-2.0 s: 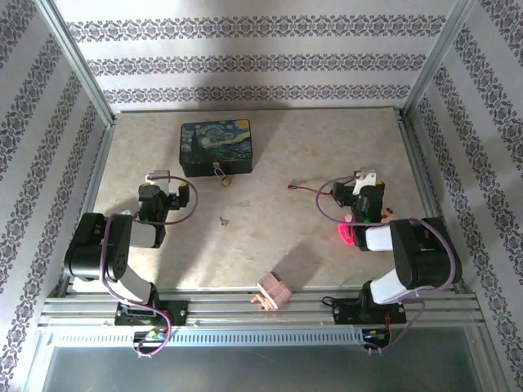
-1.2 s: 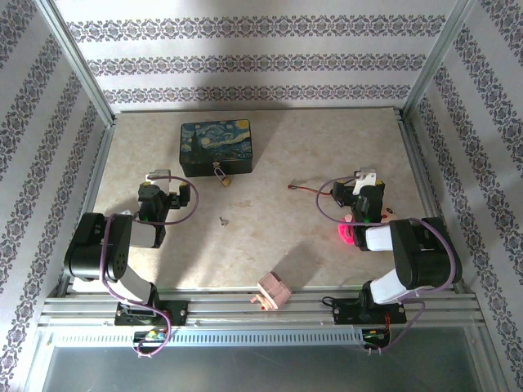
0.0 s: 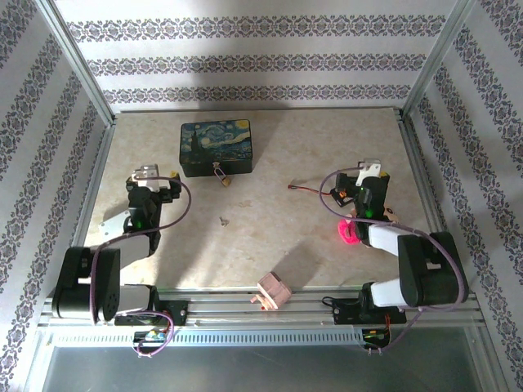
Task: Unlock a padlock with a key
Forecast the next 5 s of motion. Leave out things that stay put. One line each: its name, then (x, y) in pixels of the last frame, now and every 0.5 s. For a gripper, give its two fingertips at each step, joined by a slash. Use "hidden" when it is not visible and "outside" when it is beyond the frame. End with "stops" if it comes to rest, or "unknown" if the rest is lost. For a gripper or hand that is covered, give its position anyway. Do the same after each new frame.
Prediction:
robot's left gripper: (141, 171)/(171, 168) (145, 177)/(172, 169) (181, 195)/(207, 188) (214, 216)/(229, 213) (226, 219)/(234, 219) (222, 221)/(229, 221) (224, 221)/(224, 221) (233, 217)/(233, 217) (244, 212)/(244, 212) (256, 202)/(256, 202) (262, 208)/(262, 208)
robot's right gripper: (346, 169)/(376, 172) (341, 176)/(372, 179) (319, 187)/(350, 189) (314, 197)/(344, 198) (312, 198)/(342, 197) (317, 196)/(349, 198) (319, 196)/(350, 200) (309, 199)/(340, 203) (290, 206)/(314, 212) (282, 213)/(295, 214) (274, 209)/(280, 207)

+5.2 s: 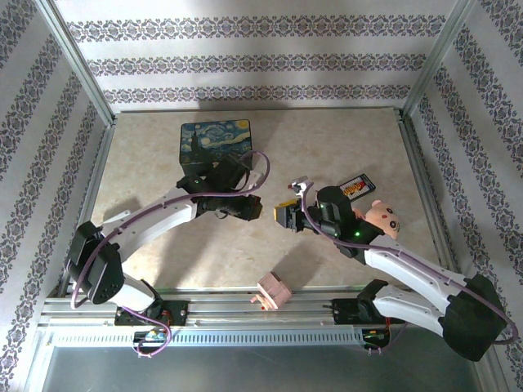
small silver key: hidden hidden (262, 211) (263, 210) (264, 210) (270, 201) (277, 191) (281, 184) stops
robot's left gripper: (262, 208)/(262, 208) (263, 209)/(263, 209) (263, 207)/(263, 207) (263, 208)/(263, 208) (264, 206)/(264, 206) (240, 192)/(254, 194) (254, 190)/(261, 192) (265, 181)/(269, 182) (270, 183)/(274, 185) (273, 182)/(276, 183) (277, 180)/(279, 180)
robot's right gripper: (274, 209)/(280, 205) (265, 218)/(271, 214) (261, 215)/(267, 211) (263, 213)/(265, 211) (265, 211)/(265, 211) (270, 205)/(270, 205) (281, 190)/(281, 190) (286, 185)/(286, 185) stops

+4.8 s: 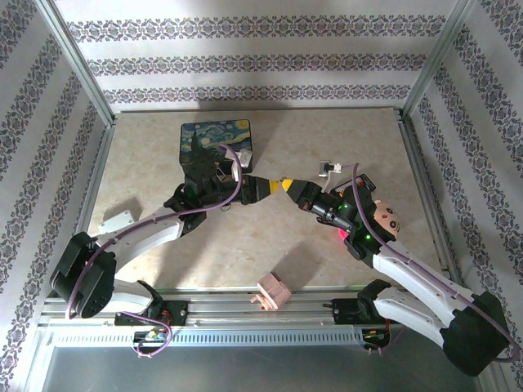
small silver key: (280, 181) (281, 180) (276, 184) (252, 204) (242, 213) (243, 213) (245, 212) (248, 213) (249, 215) stops
robot's left gripper: (275, 181)/(278, 182) (278, 179)/(279, 179) (279, 179)/(279, 179) (255, 198)/(255, 198) (240, 209)/(240, 209) (242, 209)/(242, 209) (243, 209)/(243, 209) (246, 211)/(246, 211) (245, 210)/(245, 210) (249, 213)/(249, 213) (252, 215)/(252, 215)
robot's right gripper: (284, 181)/(284, 181) (284, 181)/(284, 181) (284, 180)/(285, 181) (289, 190)/(299, 192) (256, 208)/(273, 204) (246, 208)/(262, 203) (246, 209)/(261, 204) (250, 211)/(264, 205) (258, 215)/(267, 209) (257, 221)/(263, 213) (253, 220)/(256, 211)

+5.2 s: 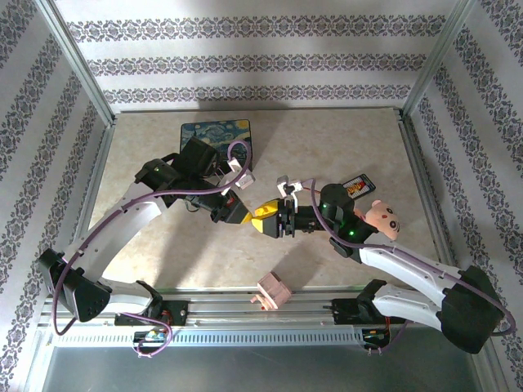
small silver key: (253, 216) (254, 215) (254, 215) (255, 212) (261, 203) (270, 198) (278, 200) stops
robot's left gripper: (252, 215)/(252, 215) (252, 212)/(252, 212) (251, 212)/(251, 212) (249, 204)/(255, 213) (220, 171)/(247, 180) (209, 175)/(236, 170) (213, 175)/(239, 169) (215, 176)/(237, 171) (212, 179)/(230, 173) stops
robot's right gripper: (253, 220)/(255, 212) (253, 218)/(254, 213) (257, 218)/(257, 216) (258, 216)/(258, 216) (264, 203)/(264, 203) (275, 198)/(275, 198) (282, 206)/(282, 206) stops

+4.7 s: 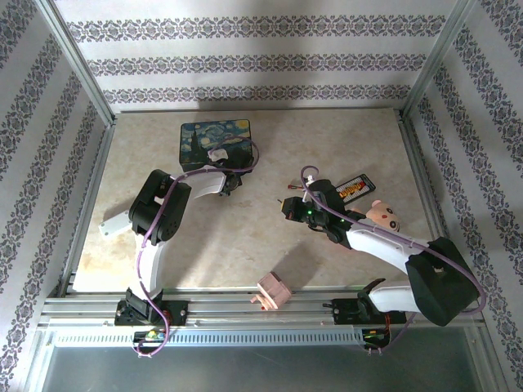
small silver key: (280, 201) (279, 203) (279, 203) (279, 203) (279, 203) (278, 202) (277, 201) (275, 204) (273, 207) stops
Starry Night tin box: (216, 148) (216, 148) (216, 148) (216, 148) (216, 148) (217, 148) (218, 150) (224, 156) (229, 163) (234, 168) (234, 168)
robot's left gripper: (217, 177)/(229, 173) (215, 176)/(230, 172) (216, 175)/(229, 170) (216, 178)/(227, 173) (217, 177)/(227, 173) (220, 175)/(227, 173) (225, 177)/(231, 175) (243, 189)/(249, 185) (253, 195)/(258, 190) (258, 198)/(263, 194) (260, 198)/(264, 193)
robot's right gripper: (283, 204)/(283, 204) (282, 206)/(282, 206) (281, 206)/(281, 206) (281, 205)/(281, 205) (281, 205)/(281, 205) (281, 205)/(281, 205) (281, 204)/(281, 204) (284, 211)/(284, 211) (278, 215)/(278, 215) (272, 214)/(272, 214) (268, 212)/(268, 212)

